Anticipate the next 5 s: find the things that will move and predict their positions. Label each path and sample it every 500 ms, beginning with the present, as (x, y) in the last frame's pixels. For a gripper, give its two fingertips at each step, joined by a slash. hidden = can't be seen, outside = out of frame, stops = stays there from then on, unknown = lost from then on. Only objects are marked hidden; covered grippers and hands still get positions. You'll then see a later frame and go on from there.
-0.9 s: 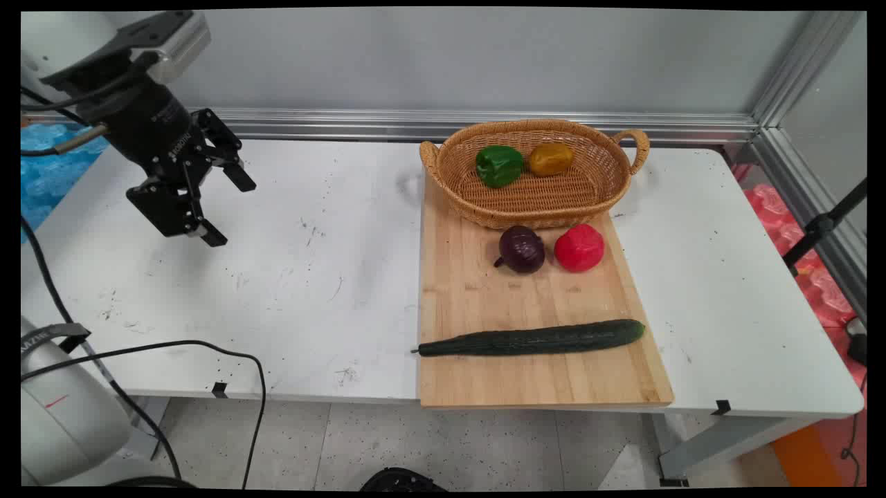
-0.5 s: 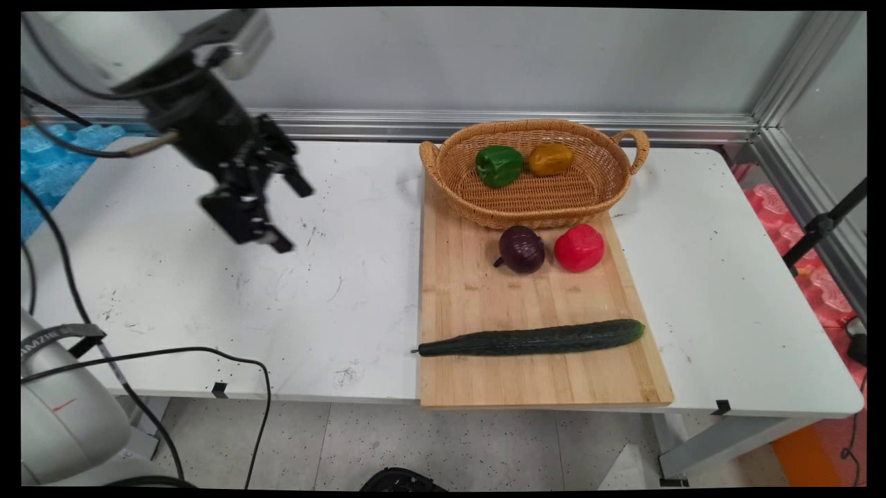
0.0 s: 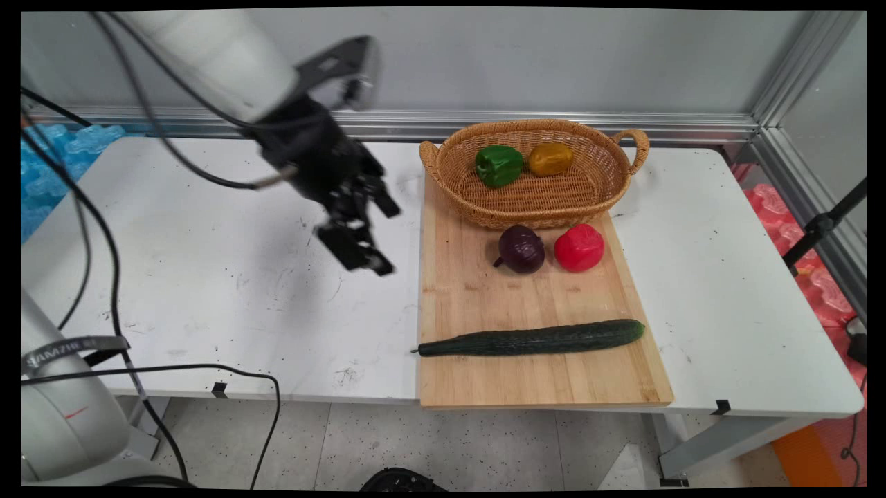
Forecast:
long green cucumber: (536, 339) (536, 339) (536, 339) (536, 339) (536, 339) (539, 336) (545, 289) (553, 219) (562, 176) (572, 155) (572, 161)
robot gripper: (386, 271)/(395, 213) (465, 302)/(465, 243) (511, 339)/(504, 280) (531, 357)/(524, 302) (536, 361)/(530, 316) (539, 357)/(534, 322) (545, 306)/(540, 277) (552, 234)/(546, 207) (561, 189)/(554, 164) (571, 168)/(565, 145) (571, 173)/(565, 152)

